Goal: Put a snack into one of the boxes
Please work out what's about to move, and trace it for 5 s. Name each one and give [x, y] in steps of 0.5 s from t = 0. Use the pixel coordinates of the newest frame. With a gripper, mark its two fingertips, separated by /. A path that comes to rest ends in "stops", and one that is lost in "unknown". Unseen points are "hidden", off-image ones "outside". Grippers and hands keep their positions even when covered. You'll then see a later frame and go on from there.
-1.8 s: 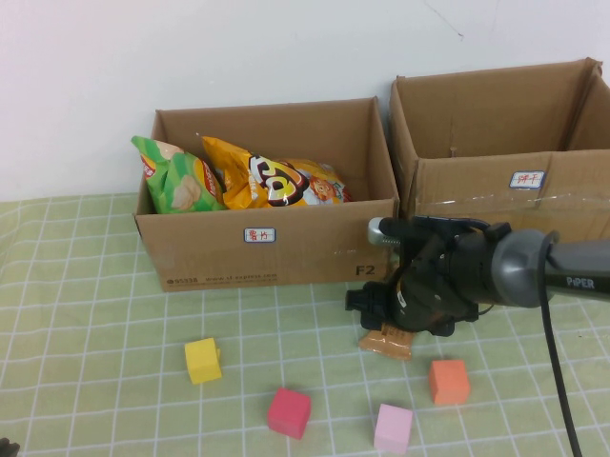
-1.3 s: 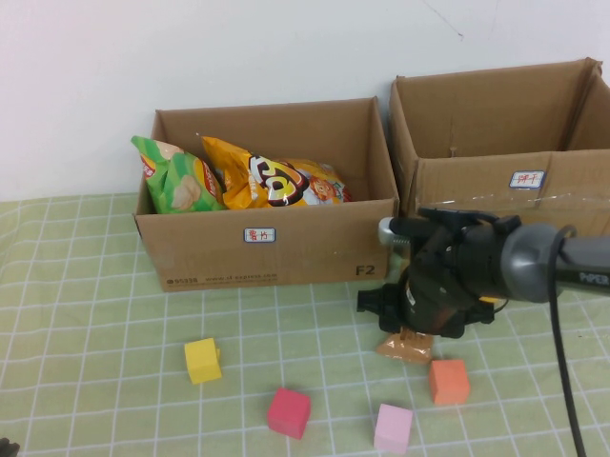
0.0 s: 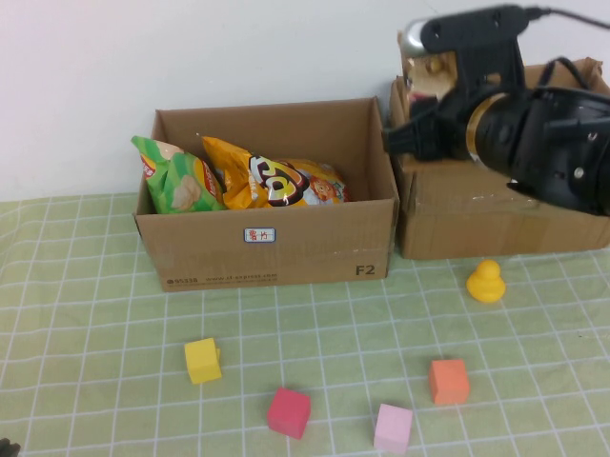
small orange-brown snack packet: [432, 97] [503, 86] [504, 112] hidden hidden hidden hidden hidden hidden hidden hidden
robot's right gripper: [416, 116]/[453, 108] [496, 64]/[536, 60] [503, 71]/[539, 72] [473, 50]/[521, 53] outside [379, 52]/[379, 52] outside outside outside outside outside

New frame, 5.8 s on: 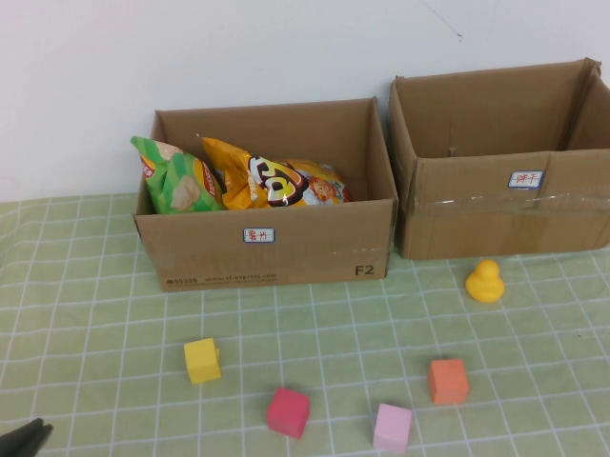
robot's left gripper: [37, 433]/[37, 433] [47, 424]/[47, 424] [49, 428]/[49, 428] outside outside outside outside outside stops

